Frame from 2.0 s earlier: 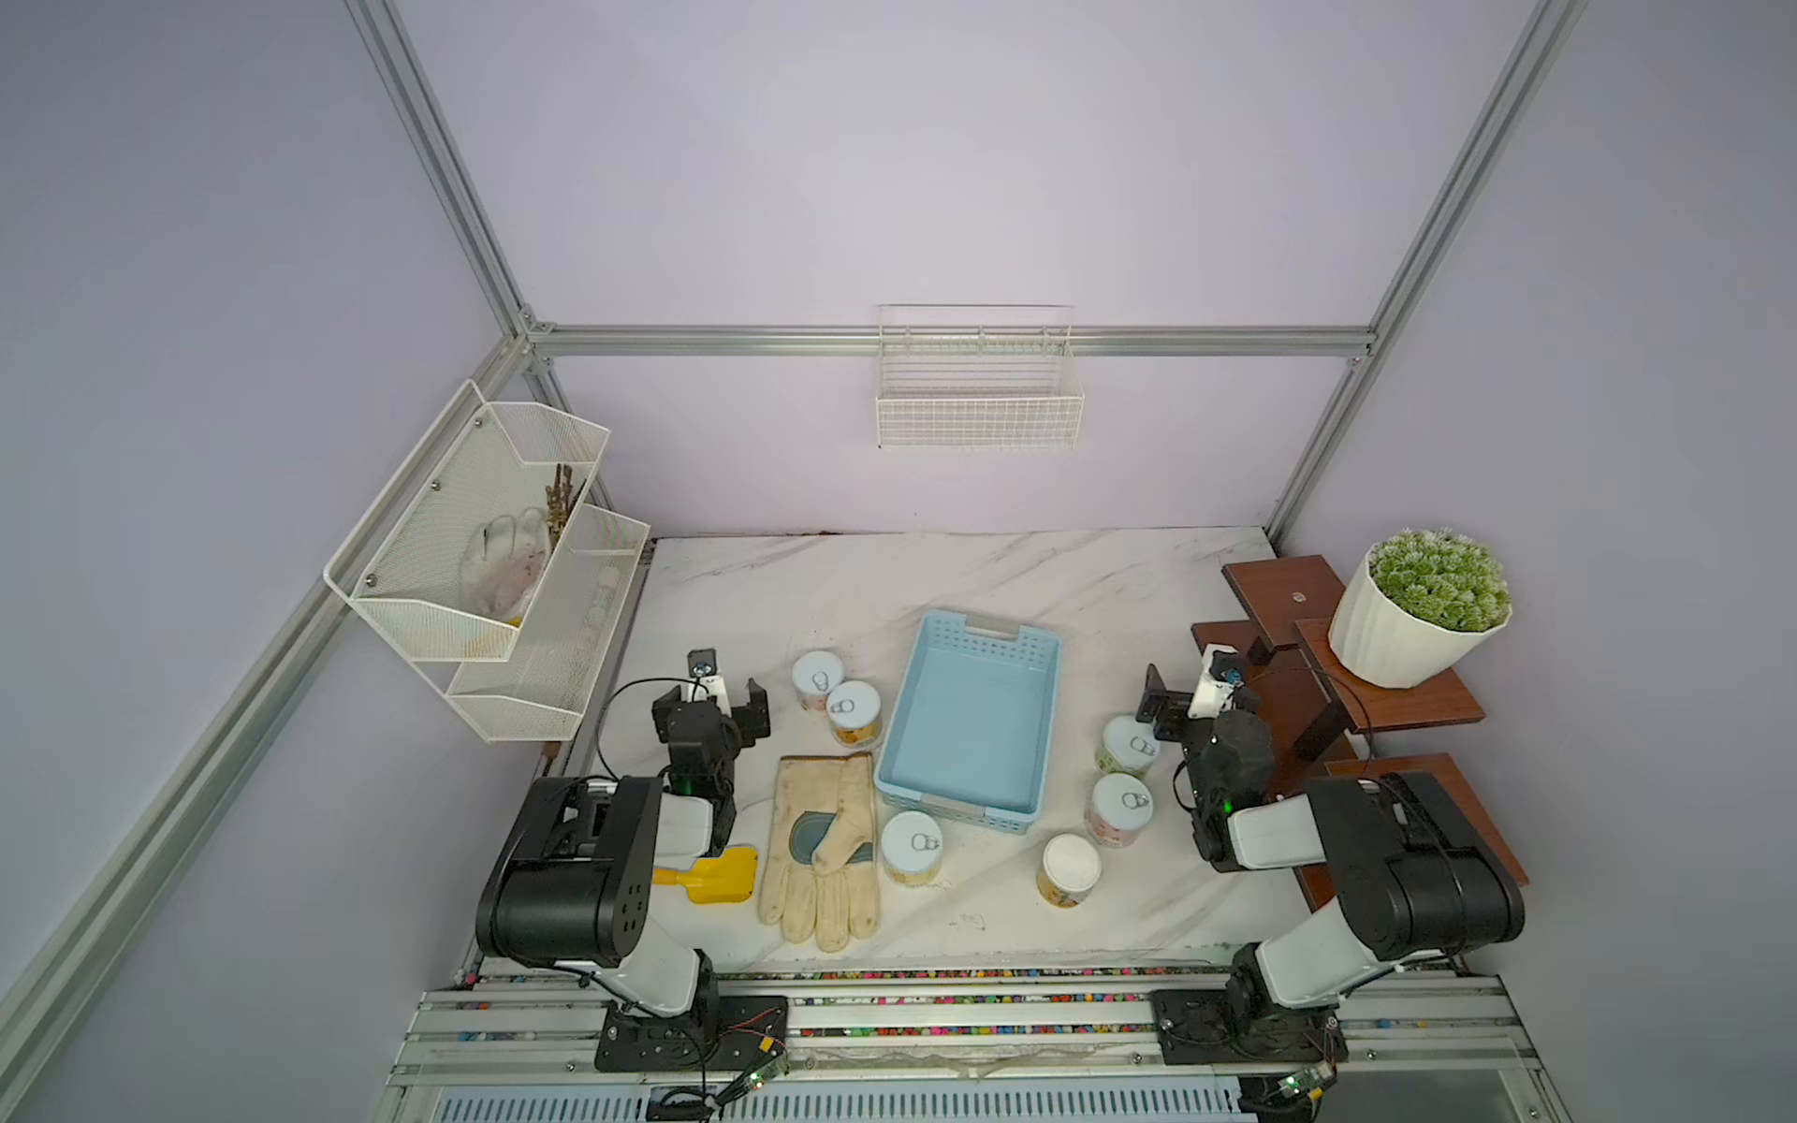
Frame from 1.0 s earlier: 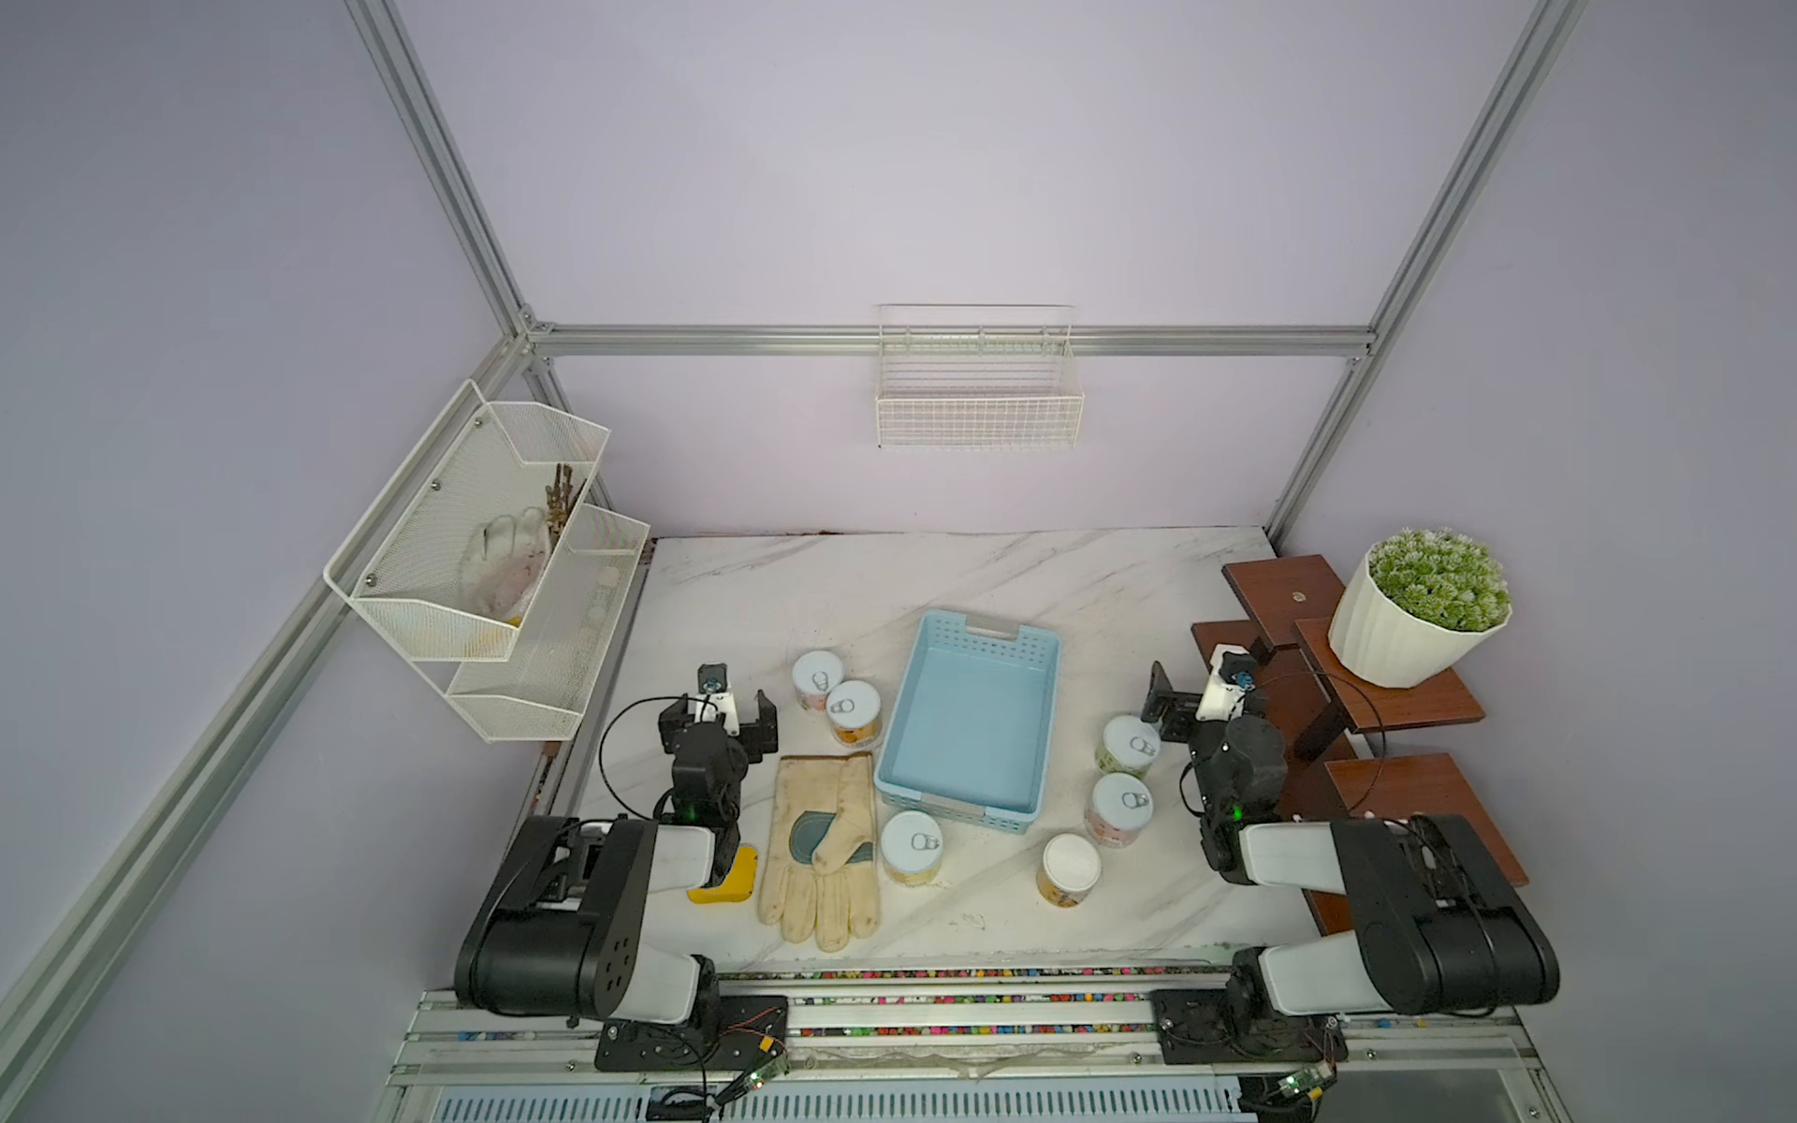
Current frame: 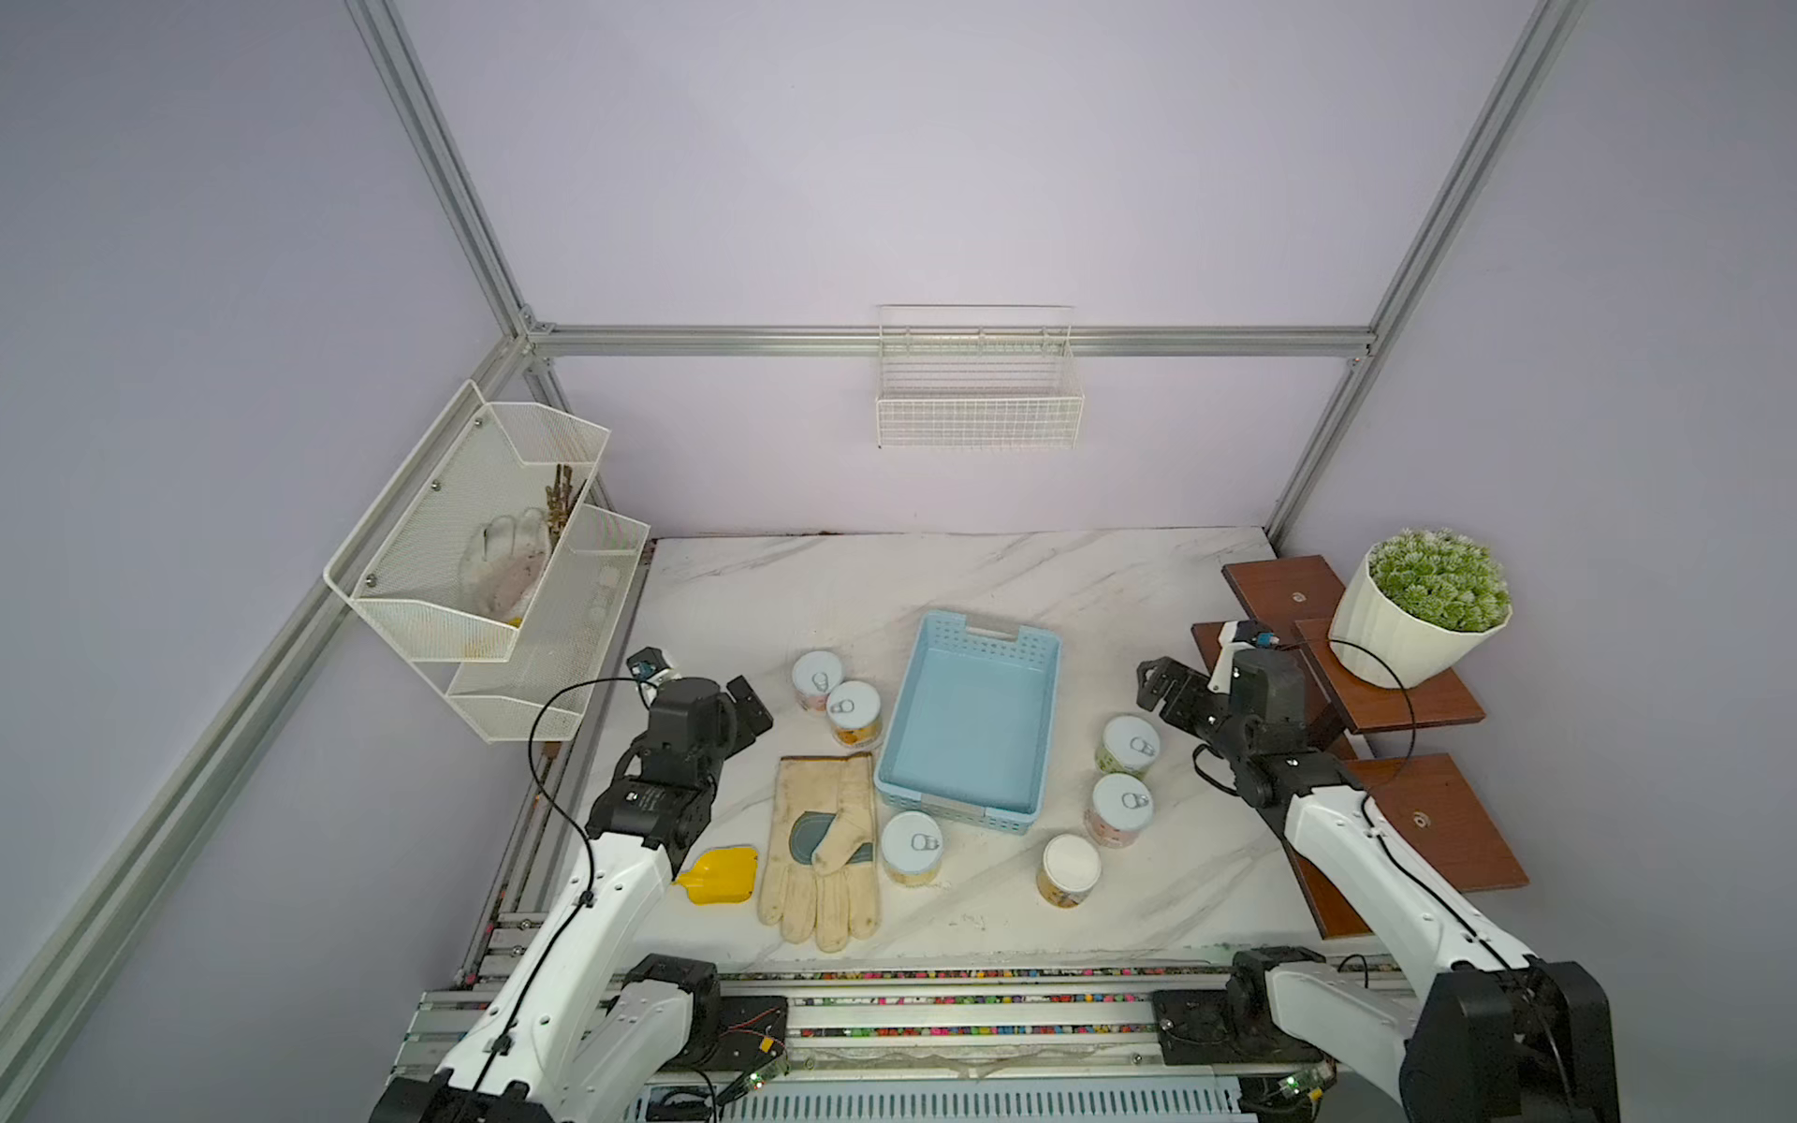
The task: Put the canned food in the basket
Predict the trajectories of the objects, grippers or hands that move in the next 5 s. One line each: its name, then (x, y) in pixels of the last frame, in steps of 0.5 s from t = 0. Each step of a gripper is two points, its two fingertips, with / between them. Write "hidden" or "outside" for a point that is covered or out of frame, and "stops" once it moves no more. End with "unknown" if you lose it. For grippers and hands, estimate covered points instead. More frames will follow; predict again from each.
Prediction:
robot's left gripper: (679, 726)/(747, 688) (805, 715)/(875, 702) (838, 736)/(907, 724) (874, 765)/(933, 756) (903, 770)/(954, 766) (882, 771)/(950, 767) (852, 722)/(926, 724) (888, 749)/(947, 775) (927, 763)/(968, 805) (926, 779)/(971, 823) (922, 782)/(968, 825)
robot's right gripper: (1140, 667)/(1198, 695) (1077, 708)/(1137, 728) (1037, 712)/(1097, 729) (1021, 716)/(1070, 727) (1002, 696)/(1047, 704) (998, 685)/(1056, 694) (1029, 732)/(1101, 740) (1040, 843)/(1116, 839) (1039, 861)/(1117, 856) (1033, 863)/(1111, 858) (1034, 867)/(1103, 861)

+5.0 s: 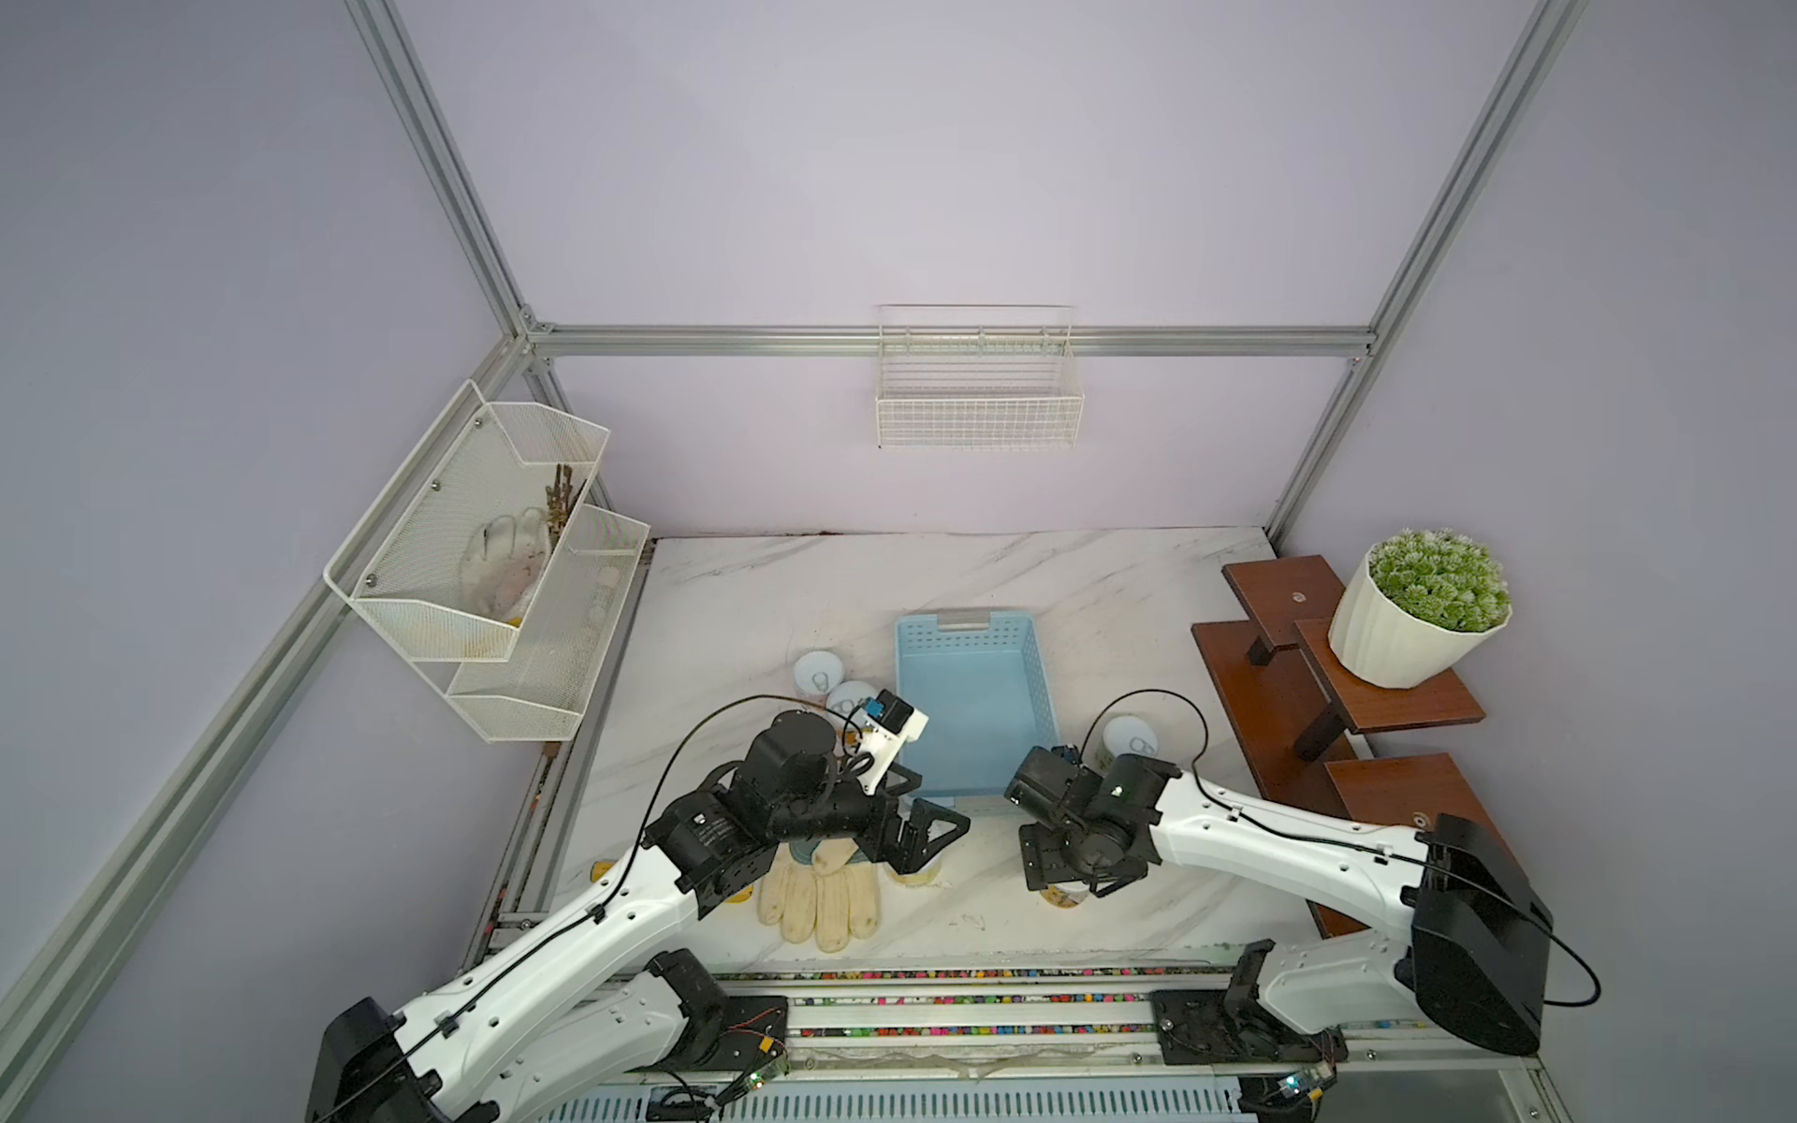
brown can with white lid: (1067, 870) (1065, 870) (1064, 848) (1024, 773) (972, 712) (941, 668) (927, 654) stops
robot's left gripper: (921, 782)/(968, 825) (924, 776)/(970, 821) (911, 764)/(961, 807) (881, 756)/(939, 790) (851, 761)/(912, 777) (835, 731)/(891, 735) (841, 734)/(896, 738) (838, 734)/(893, 737) (835, 735)/(890, 738) (857, 720)/(914, 732) (907, 722)/(964, 747)
robot's right gripper: (1034, 867)/(1103, 861) (1038, 868)/(1094, 863) (1041, 854)/(1097, 849) (1001, 767)/(1058, 756) (942, 712)/(993, 699) (919, 668)/(967, 659) (905, 653)/(950, 645) (902, 660)/(946, 650) (898, 658)/(953, 647) (908, 652)/(966, 640) (963, 687)/(1024, 676)

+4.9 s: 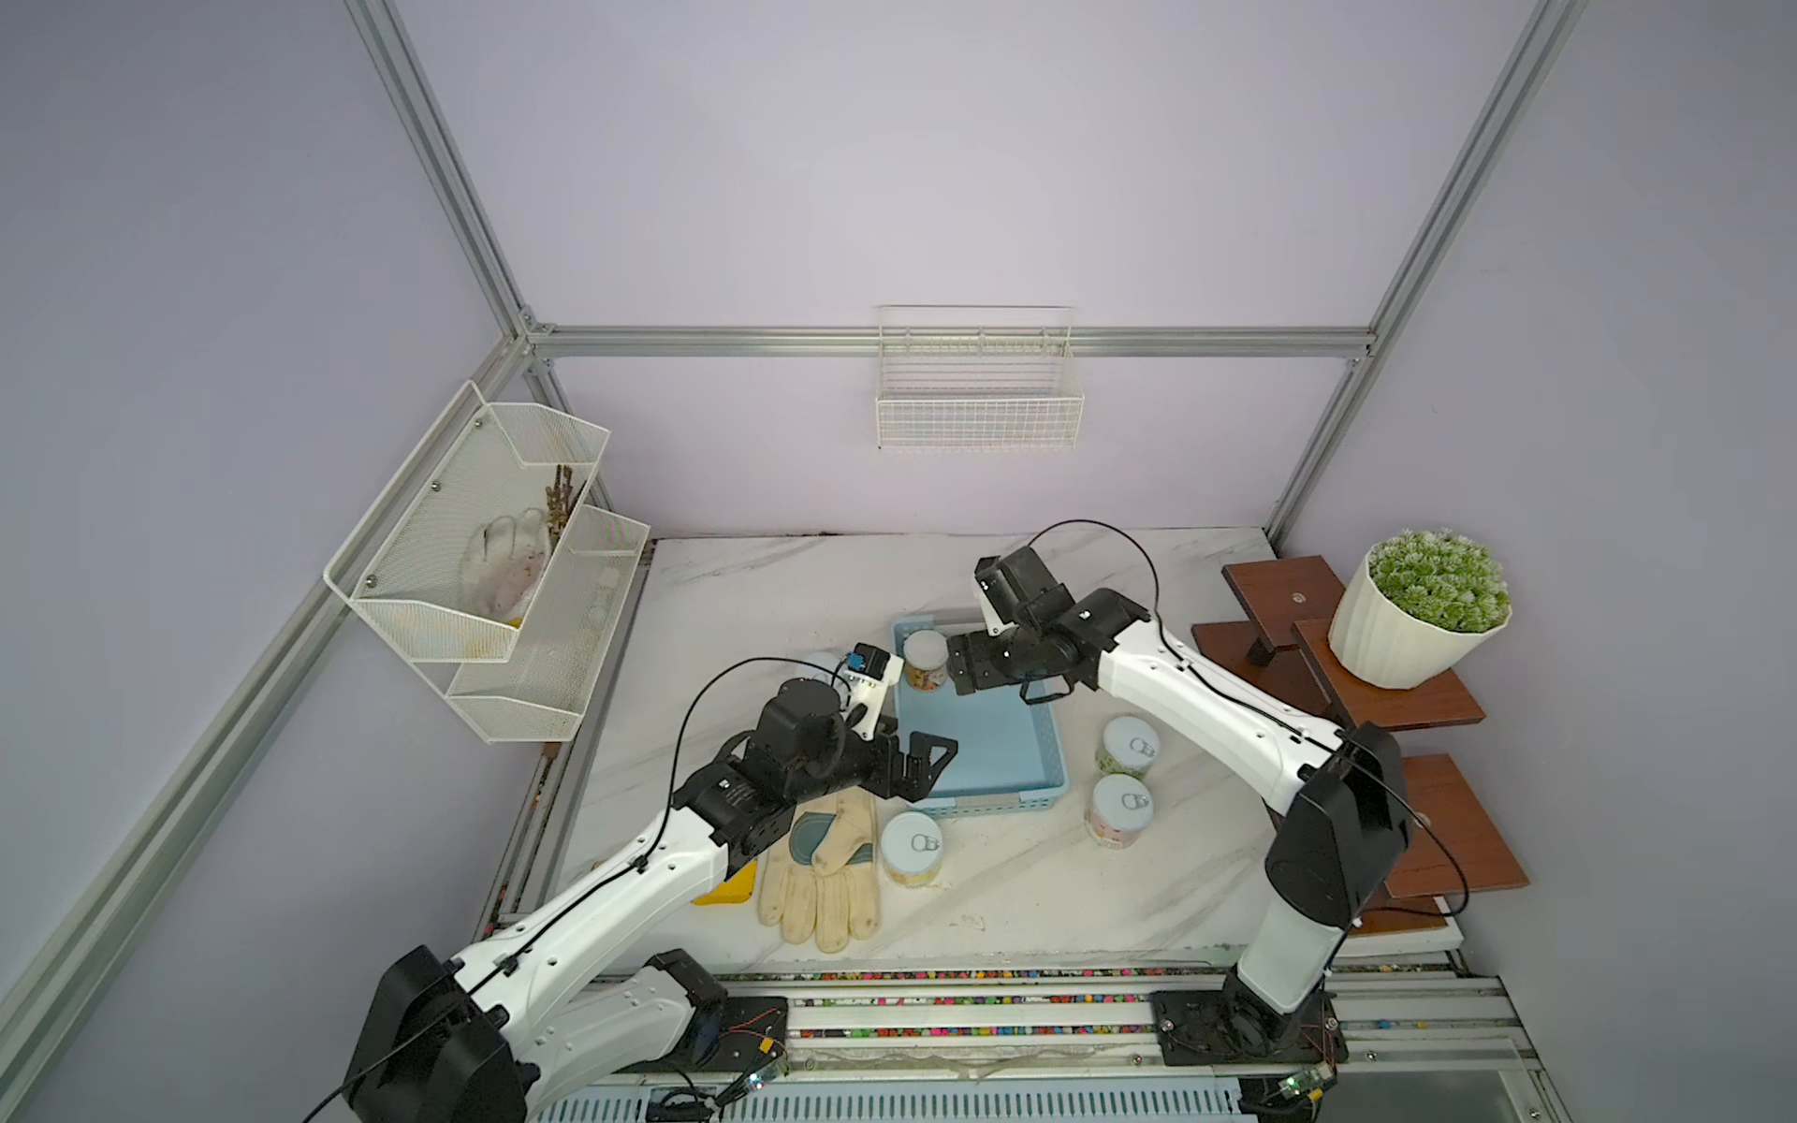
yellow pull-tab can: (913, 848) (913, 848) hidden hidden (913, 848) (913, 848) (913, 848) hidden hidden (938, 752) (971, 699)
robot's left gripper: (898, 724)/(956, 747) (916, 766)/(978, 799) (892, 810)/(963, 842) (892, 823)/(967, 846) (877, 833)/(953, 854) (878, 838)/(950, 858) (882, 843)/(943, 859) (878, 844)/(935, 861) (877, 823)/(937, 844) (908, 743)/(966, 766) (950, 677)/(1003, 701)
robot's right gripper: (949, 668)/(1010, 657) (1009, 740)/(1071, 729) (1026, 818)/(1071, 796) (1028, 836)/(1066, 813) (1022, 834)/(1058, 814) (1025, 842)/(1061, 823) (1025, 842)/(1062, 824) (1028, 841)/(1066, 823) (1039, 824)/(1078, 800) (1035, 802)/(1075, 774) (1035, 745)/(1091, 721)

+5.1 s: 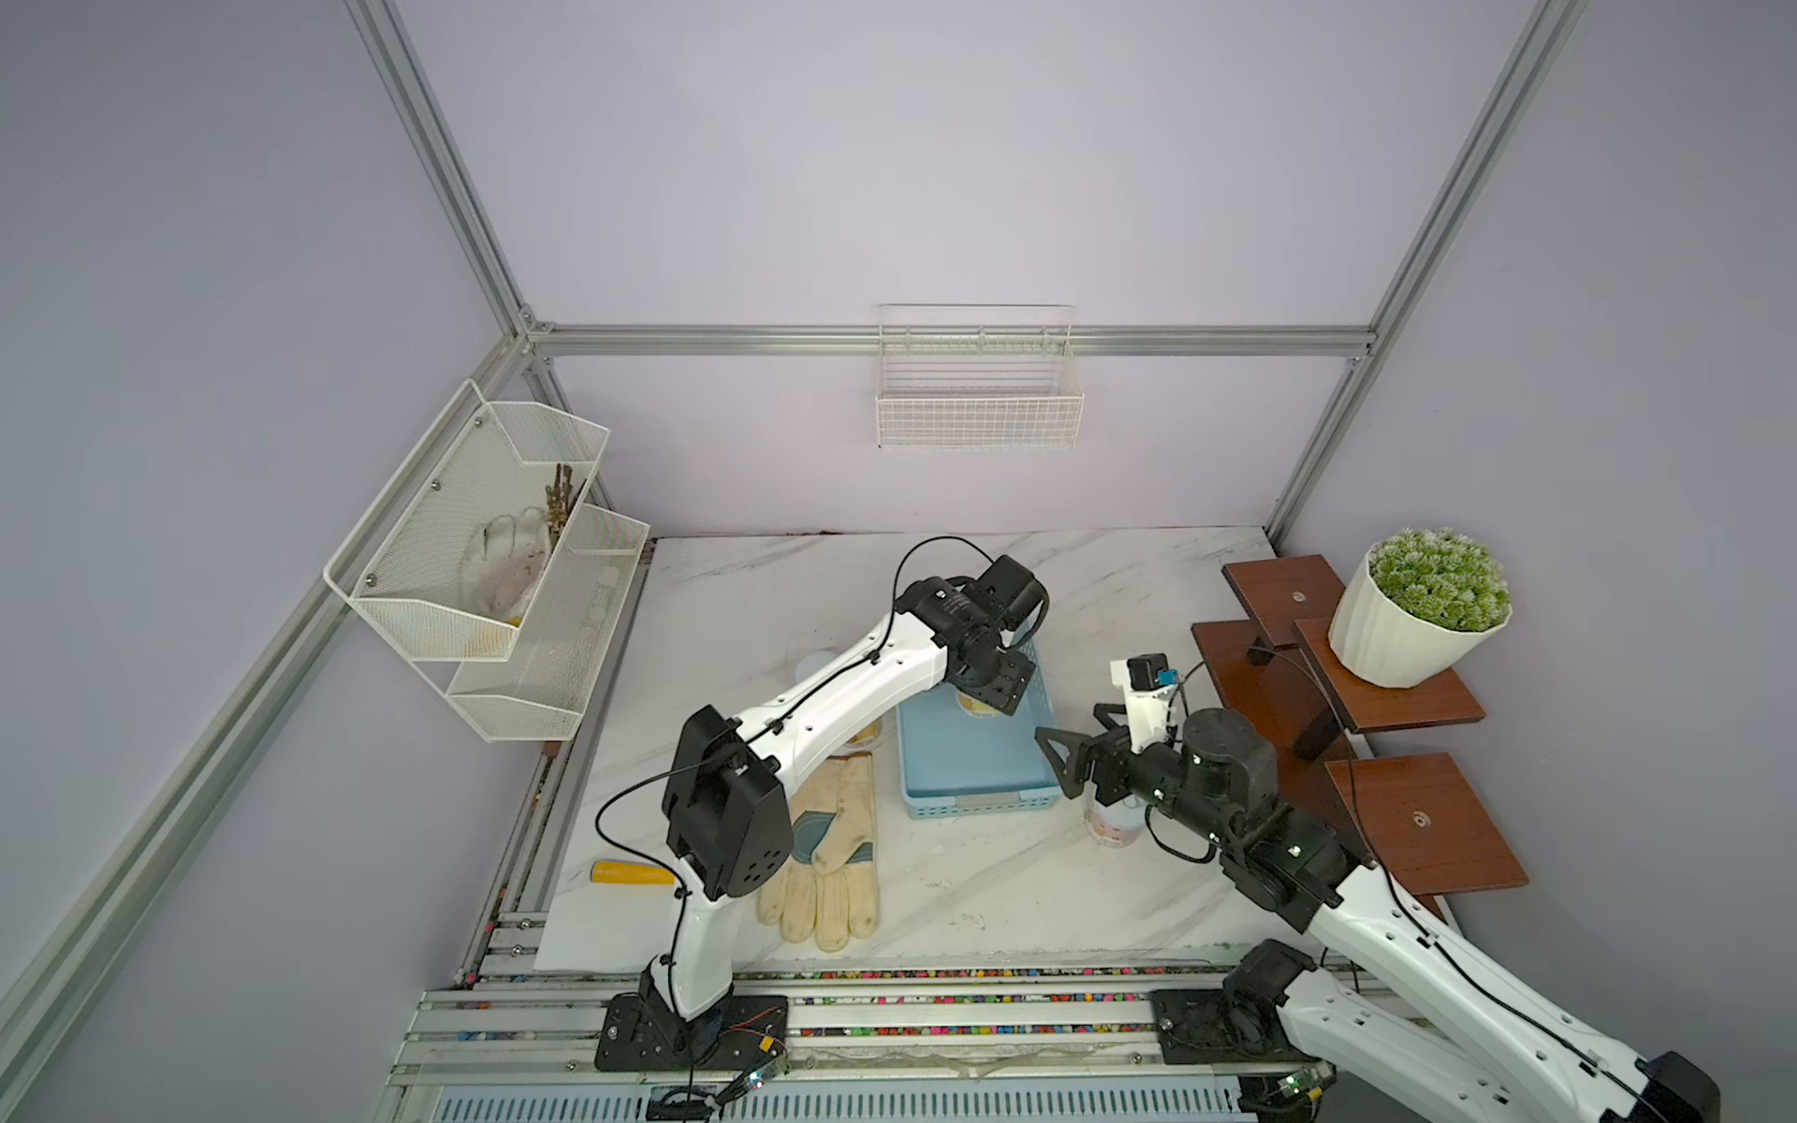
yellow pull-tab can: (980, 685) (985, 650) stops
robot's left gripper: (961, 667)/(1012, 691) (969, 627)/(1017, 650) (972, 633)/(1016, 654) (975, 640)/(1018, 661) (973, 632)/(1026, 658) (980, 614)/(1036, 639) (963, 636)/(1024, 662) (955, 696)/(1009, 733) (956, 732)/(1002, 772) stops
robot's right gripper: (1038, 732)/(1096, 710) (1051, 718)/(1111, 702) (1053, 718)/(1111, 704) (1053, 721)/(1107, 707) (1058, 716)/(1115, 704) (1065, 717)/(1131, 712) (1080, 720)/(1150, 734) (1082, 737)/(1157, 747) (1091, 760)/(1169, 773) (1095, 761)/(1172, 780) (1089, 787)/(1162, 804)

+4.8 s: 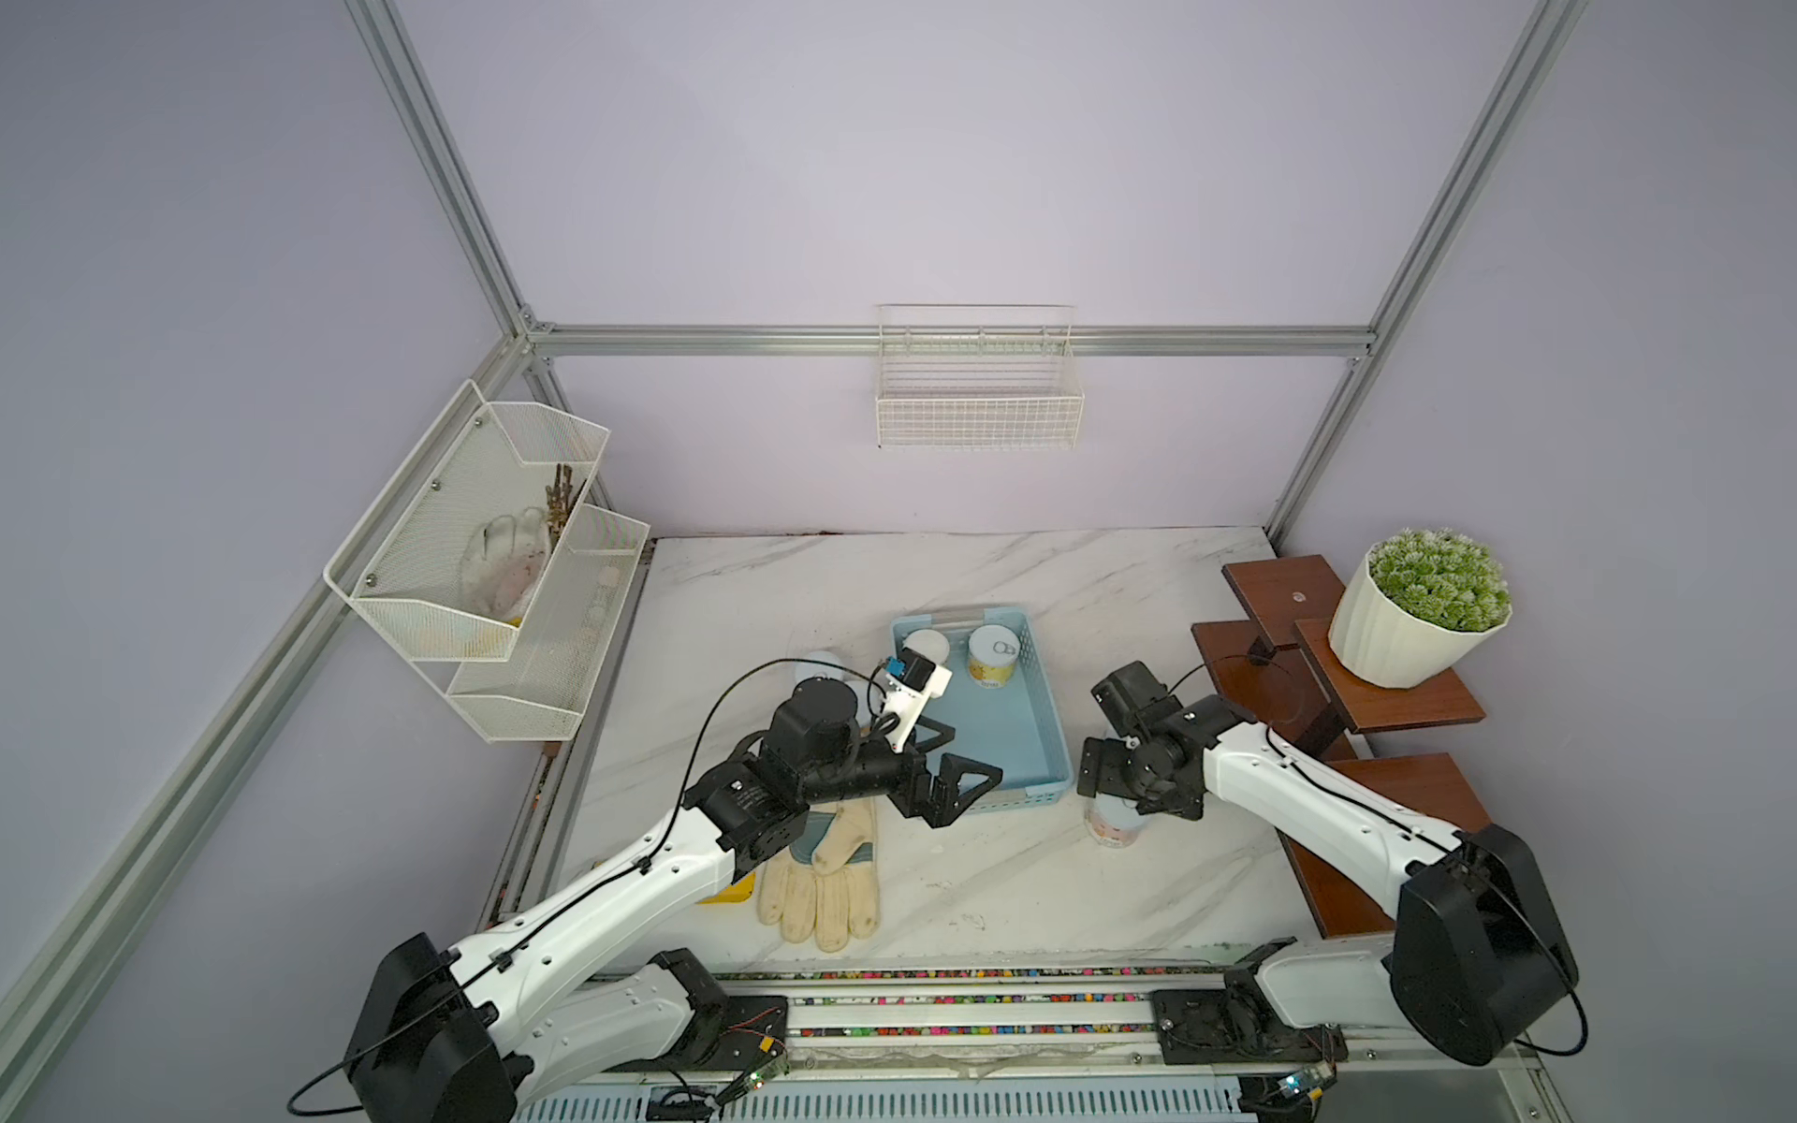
pink pull-tab can: (1118, 811) (1118, 811) (1119, 811) (1119, 786) (1101, 744) (1027, 711) (1010, 698) stops
robot's left gripper: (954, 735)/(1000, 775) (958, 730)/(1005, 768) (957, 729)/(1005, 766) (942, 719)/(994, 755) (905, 709)/(964, 739) (861, 713)/(922, 729) stops
robot's right gripper: (1091, 780)/(1166, 799) (1089, 792)/(1160, 808) (1094, 802)/(1155, 814) (1097, 791)/(1158, 802) (1083, 733)/(1146, 738) (1000, 705)/(1059, 700) (971, 692)/(1026, 684) stops

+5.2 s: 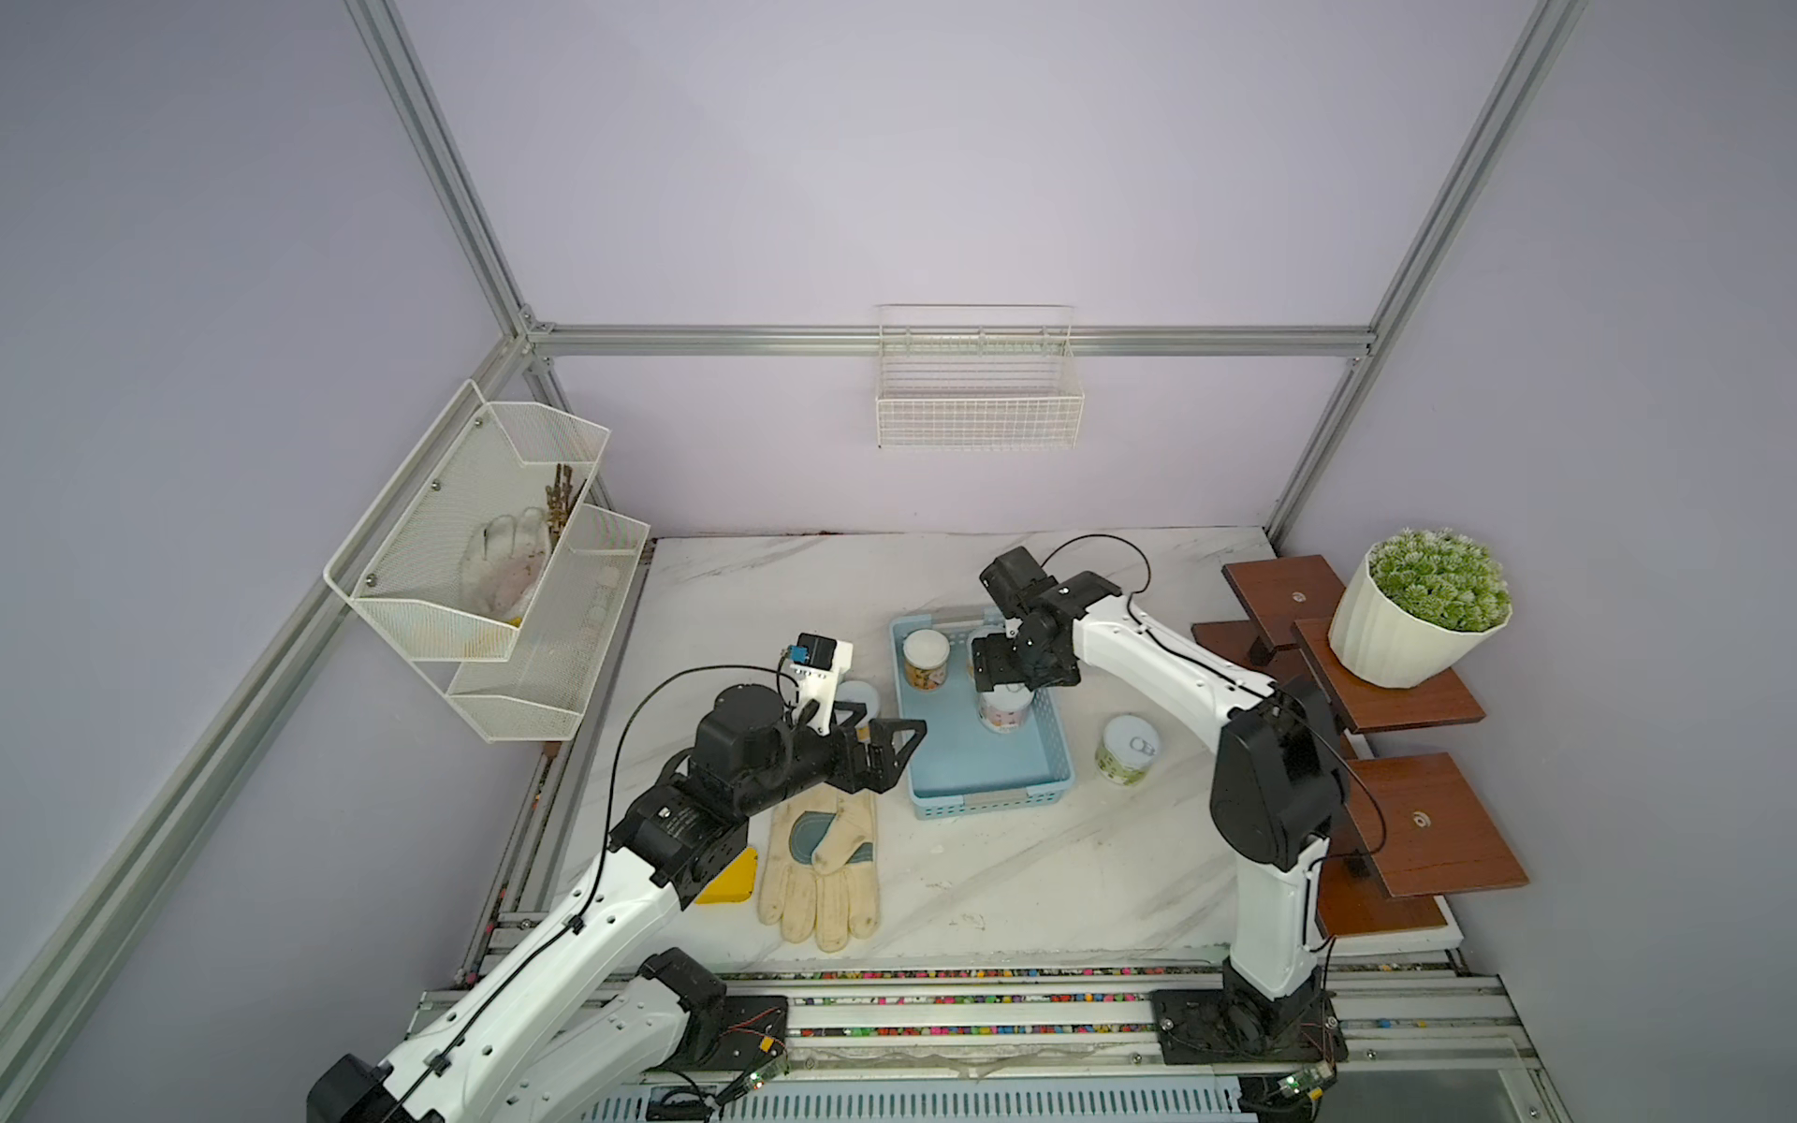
robot's left gripper: (867, 710)/(925, 728) (930, 709)/(989, 745) (939, 706)/(1005, 739) (859, 707)/(934, 721) (816, 721)/(889, 721) (822, 715)/(892, 711) (823, 713)/(889, 708) (827, 711)/(886, 707) (831, 713)/(883, 710) (818, 728)/(871, 726) (831, 704)/(889, 707)
robot's right gripper: (981, 679)/(1042, 675) (1043, 712)/(1111, 711) (1091, 730)/(1163, 739) (1027, 737)/(1073, 732) (993, 770)/(1027, 741) (995, 742)/(1040, 723) (994, 745)/(1037, 725) (994, 747)/(1037, 726) (994, 747)/(1037, 726) (1000, 742)/(1046, 720) (998, 739)/(1051, 712)

